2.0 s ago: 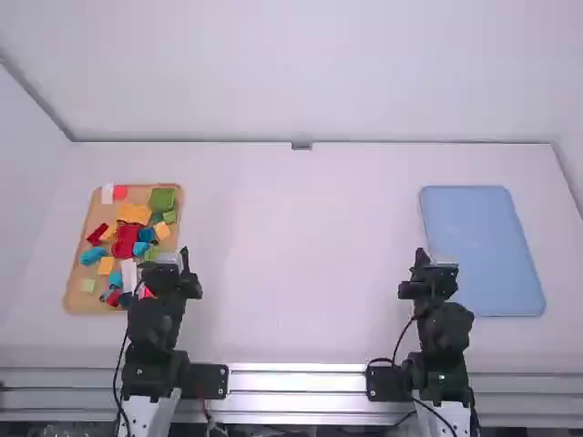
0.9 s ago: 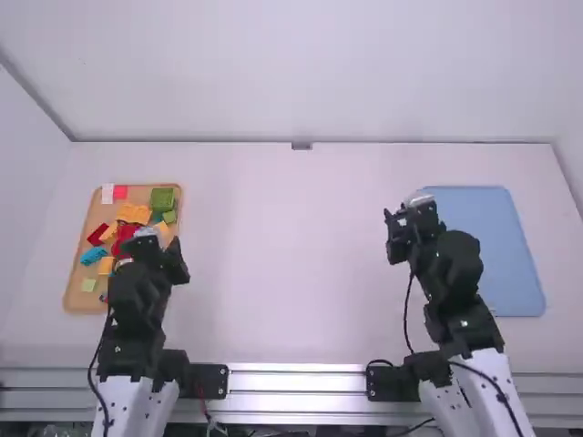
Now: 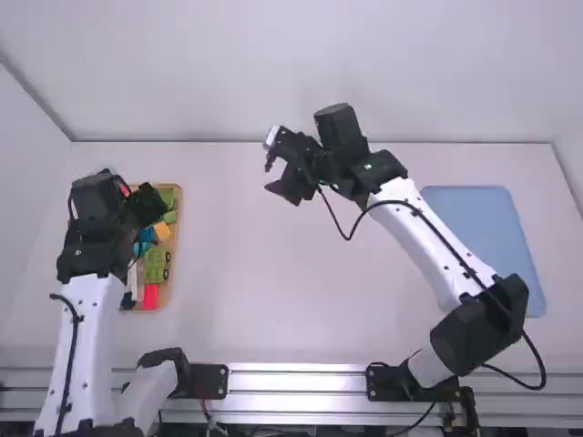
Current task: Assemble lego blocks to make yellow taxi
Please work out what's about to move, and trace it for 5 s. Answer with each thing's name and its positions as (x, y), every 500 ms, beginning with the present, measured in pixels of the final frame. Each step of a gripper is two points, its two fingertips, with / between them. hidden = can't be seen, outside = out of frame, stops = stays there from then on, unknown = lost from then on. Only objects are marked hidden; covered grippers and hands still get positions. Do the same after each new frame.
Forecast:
robot's left gripper: (124, 212)/(155, 192) (117, 190)/(149, 162) (123, 187)/(151, 162) (111, 217)/(125, 186) (127, 224)/(142, 198) (131, 228)/(143, 207) (127, 220)/(140, 197) (134, 226)/(147, 206) (137, 224)/(147, 205) (139, 222)/(145, 211) (126, 220)/(139, 207)
robot's right gripper: (268, 186)/(282, 153) (228, 190)/(242, 150) (228, 198)/(241, 159) (230, 196)/(243, 158) (228, 194)/(242, 155) (226, 195)/(241, 156) (226, 195)/(241, 156) (227, 195)/(241, 156) (227, 196)/(241, 157) (229, 199)/(243, 161) (232, 196)/(247, 159)

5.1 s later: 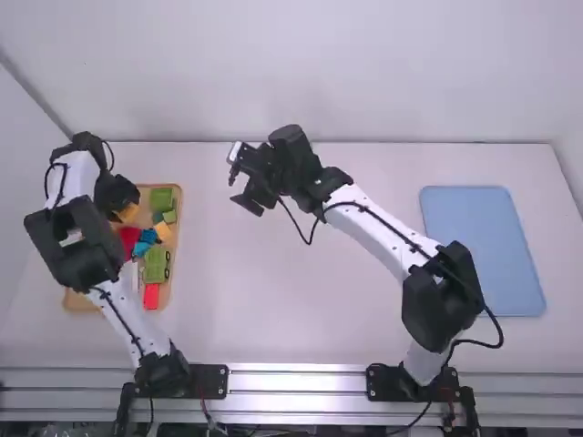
yellow wheeled lego chassis: (123, 210) (188, 194) (272, 228) (292, 263) stops
robot's left gripper: (122, 219)/(135, 205) (198, 217)/(217, 221) (255, 231)/(266, 246) (280, 260)/(281, 279) (275, 239)/(282, 272) (172, 208)/(209, 211) (105, 260)/(137, 227) (78, 283)/(100, 243) (66, 266)/(106, 245) (82, 258)/(105, 259) (95, 263)/(113, 264)
robot's right gripper: (233, 197)/(248, 160) (250, 218)/(256, 175) (279, 211)/(287, 164) (291, 219)/(316, 174) (289, 203)/(316, 163) (252, 206)/(263, 164) (223, 213)/(226, 171) (222, 213)/(224, 170) (224, 210)/(226, 168) (232, 194)/(236, 151) (236, 189)/(241, 146)

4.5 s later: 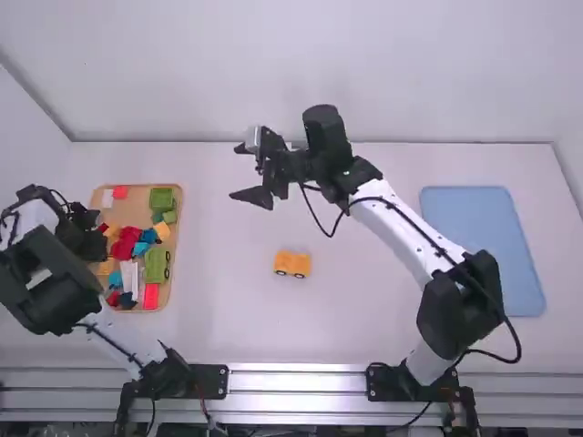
small yellow lego brick: (106, 266) (106, 266) (106, 266) hidden hidden hidden hidden hidden (201, 181) (245, 175) (252, 172)
robot's left gripper: (82, 258)/(105, 259) (95, 263)/(113, 264) (98, 265)/(115, 266) (96, 267)/(114, 267) (99, 270)/(116, 270) (103, 270)/(117, 270) (104, 271)/(114, 270) (100, 226)/(111, 228) (217, 173)/(222, 183) (248, 174)/(251, 185) (250, 175)/(252, 187)
robot's right gripper: (232, 194)/(236, 151) (236, 189)/(241, 146) (238, 192)/(243, 149) (239, 192)/(244, 150) (242, 190)/(247, 148) (244, 189)/(249, 148) (244, 189)/(250, 148) (251, 182)/(258, 141) (249, 188)/(252, 149) (249, 192)/(245, 157) (245, 191)/(242, 167)

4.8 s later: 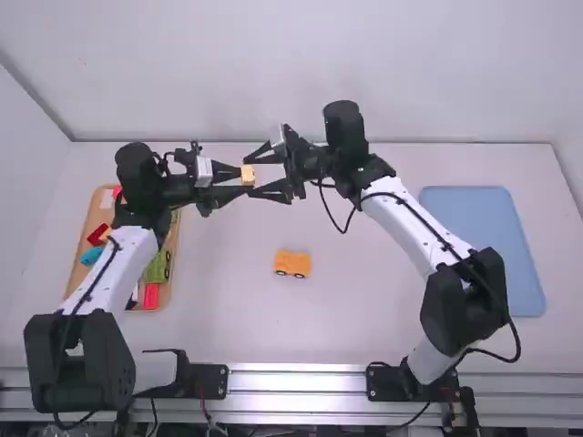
small yellow lego brick: (248, 175) (258, 169) (267, 163) (306, 198) (341, 237) hidden (337, 276) (337, 276) (337, 276) (337, 276) (330, 273)
robot's left gripper: (249, 173)/(251, 185) (251, 177)/(253, 189) (250, 165)/(255, 205) (222, 174)/(248, 188) (212, 173)/(242, 184) (211, 173)/(242, 184) (212, 175)/(242, 186) (234, 184)/(257, 205) (277, 228)/(276, 262) (289, 236)/(285, 272) (290, 238)/(287, 273)
robot's right gripper: (249, 193)/(245, 162) (243, 188)/(241, 171) (244, 181)/(242, 168) (301, 197)/(309, 188) (327, 249)/(332, 240) (325, 277)/(328, 268) (322, 267)/(334, 236) (323, 251)/(340, 217) (335, 281)/(345, 248) (336, 290)/(341, 264) (331, 281)/(332, 271)

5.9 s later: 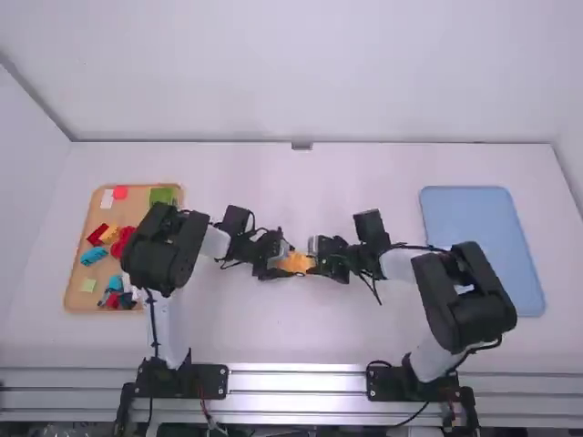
robot's right gripper: (307, 268)/(307, 259) (304, 264)/(305, 255) (302, 267)/(302, 257) (300, 264)/(301, 255) (304, 262)/(305, 253) (301, 262)/(301, 253) (303, 262)/(303, 253) (303, 265)/(304, 249) (306, 263)/(308, 248) (306, 264)/(307, 250) (307, 254)/(308, 239)

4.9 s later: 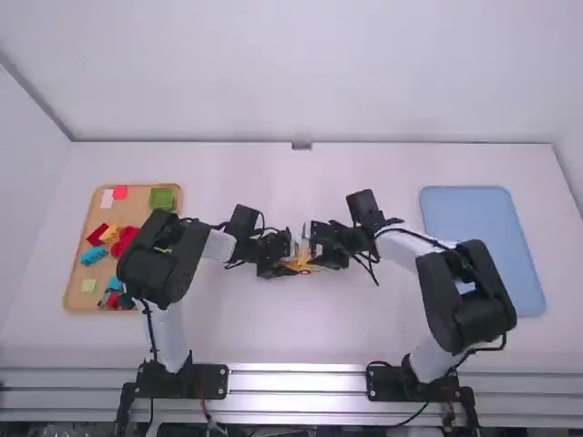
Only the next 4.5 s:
robot's left gripper: (295, 256)/(295, 275) (295, 256)/(295, 275) (294, 254)/(294, 273) (294, 246)/(296, 279) (265, 253)/(274, 284) (191, 198)/(229, 211) (120, 227)/(158, 206) (74, 247)/(109, 214) (101, 233)/(130, 207) (148, 231)/(173, 217)
robot's right gripper: (307, 261)/(307, 241) (304, 254)/(304, 254) (301, 254)/(301, 254) (310, 250)/(316, 214) (300, 237)/(306, 198) (275, 224)/(284, 186) (238, 208)/(246, 172) (215, 209)/(228, 173) (210, 208)/(222, 171) (218, 199)/(234, 164)

